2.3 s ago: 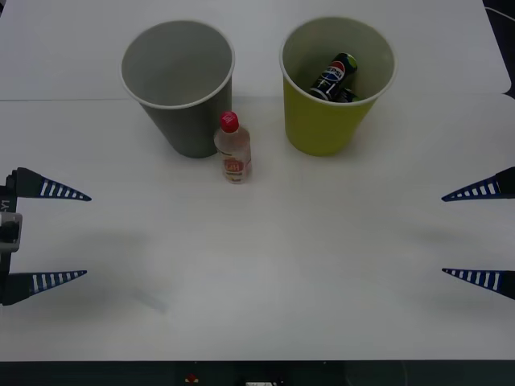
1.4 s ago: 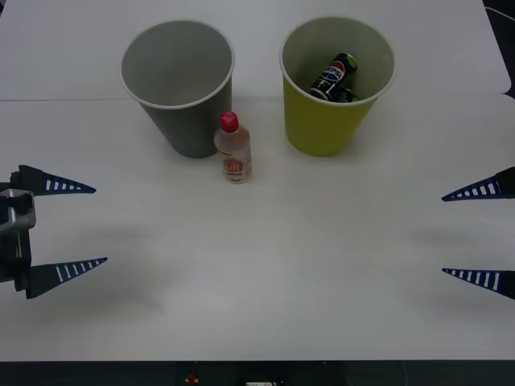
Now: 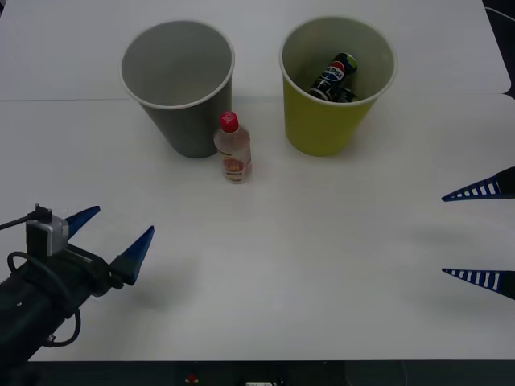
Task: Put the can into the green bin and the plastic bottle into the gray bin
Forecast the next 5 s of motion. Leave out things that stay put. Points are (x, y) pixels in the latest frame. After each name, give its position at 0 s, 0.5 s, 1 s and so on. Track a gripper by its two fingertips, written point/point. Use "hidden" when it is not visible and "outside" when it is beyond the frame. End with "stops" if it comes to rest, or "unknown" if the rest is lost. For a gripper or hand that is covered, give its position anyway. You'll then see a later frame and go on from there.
plastic bottle with red cap: (233, 150) (233, 150) (233, 150) (233, 150) (233, 150) (233, 150) (234, 150) (240, 149) (244, 148) (237, 152) (206, 164)
robot's left gripper: (149, 228)/(99, 210) (168, 231)/(121, 217) (198, 217)/(152, 206) (226, 201)/(180, 196) (250, 179)/(204, 177) (262, 165)/(217, 163) (267, 151)/(223, 149) (259, 148)/(232, 147) (257, 146)/(247, 145) (258, 155)/(247, 152) (220, 176)/(211, 171)

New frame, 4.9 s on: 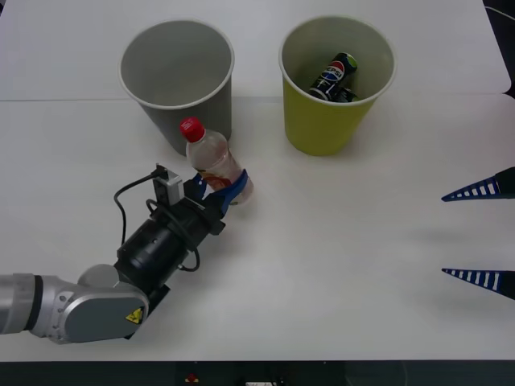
plastic bottle with red cap: (218, 163) (171, 168) (134, 156) (113, 121) (91, 85) (82, 56) (106, 32) (143, 24) (160, 48) (173, 79) (183, 106)
robot's left gripper: (237, 168)/(228, 163) (170, 187)/(162, 179) (168, 182)/(160, 174) (168, 167)/(161, 162) (120, 115)/(117, 115) (95, 85)/(90, 84) (116, 56)/(108, 52) (154, 43)/(144, 40) (172, 44)/(157, 39) (182, 49)/(143, 32) (140, 72)/(113, 48)

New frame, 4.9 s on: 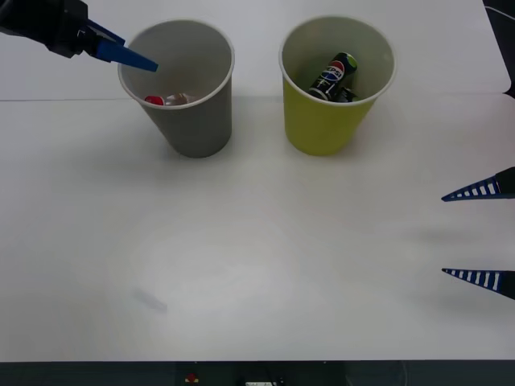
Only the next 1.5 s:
robot's left gripper: (146, 67)/(117, 44) (104, 126)/(91, 88) (73, 194)/(74, 141) (60, 248)/(66, 185)

